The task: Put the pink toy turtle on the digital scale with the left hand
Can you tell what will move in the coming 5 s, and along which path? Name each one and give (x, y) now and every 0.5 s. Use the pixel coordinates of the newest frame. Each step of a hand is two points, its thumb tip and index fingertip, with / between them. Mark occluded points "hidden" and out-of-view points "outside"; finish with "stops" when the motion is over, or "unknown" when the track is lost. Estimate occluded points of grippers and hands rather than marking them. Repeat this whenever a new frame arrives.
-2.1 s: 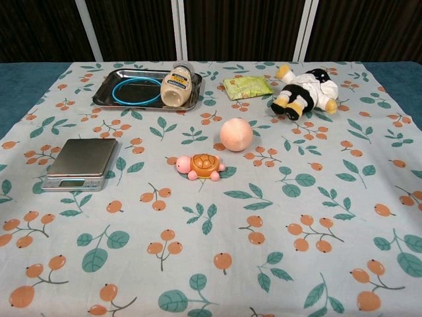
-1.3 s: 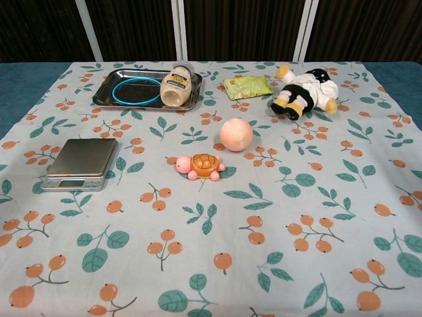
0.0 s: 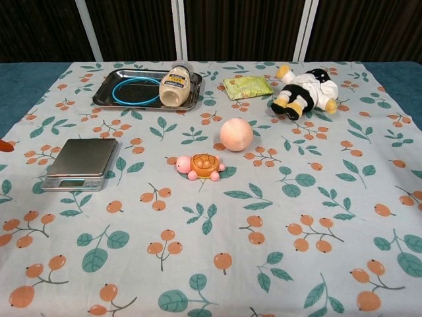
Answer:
left robot hand: (0, 186)/(13, 149) (0, 200)/(31, 165) (0, 208)/(43, 174) (0, 211)/(45, 179) (0, 213)/(48, 180) (0, 214)/(49, 181) (0, 214)/(50, 182) (0, 214)/(51, 182) (0, 205)/(48, 170) (7, 183)/(51, 139) (59, 124)/(104, 43)

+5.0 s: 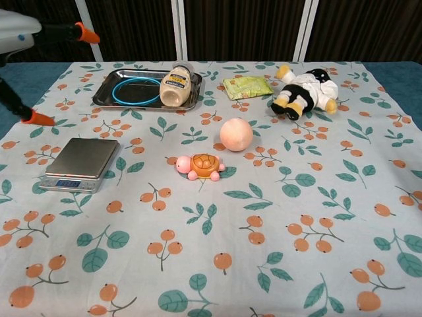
pink toy turtle with brown shell: (201, 166) (201, 166) (201, 166) (201, 166) (201, 165) (201, 164) (202, 159) (164, 148) (91, 137) (61, 141) (73, 152)
left robot hand: (53, 123)/(98, 41) (139, 144)/(179, 78) (166, 170)/(203, 115) (181, 183)/(211, 140) (189, 179)/(210, 149) (194, 172)/(208, 153) (196, 164)/(208, 149) (157, 151)/(170, 137) (84, 140)/(99, 126) (53, 145)/(69, 131) (53, 158)/(83, 129)

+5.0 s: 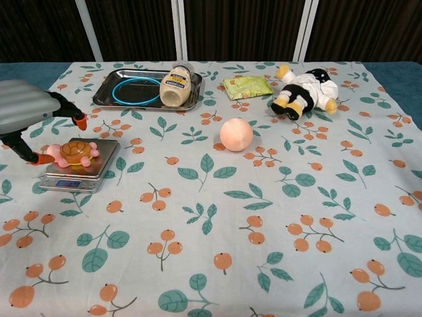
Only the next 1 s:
left robot hand: (53, 159)/(84, 129) (17, 112)/(53, 60) outside

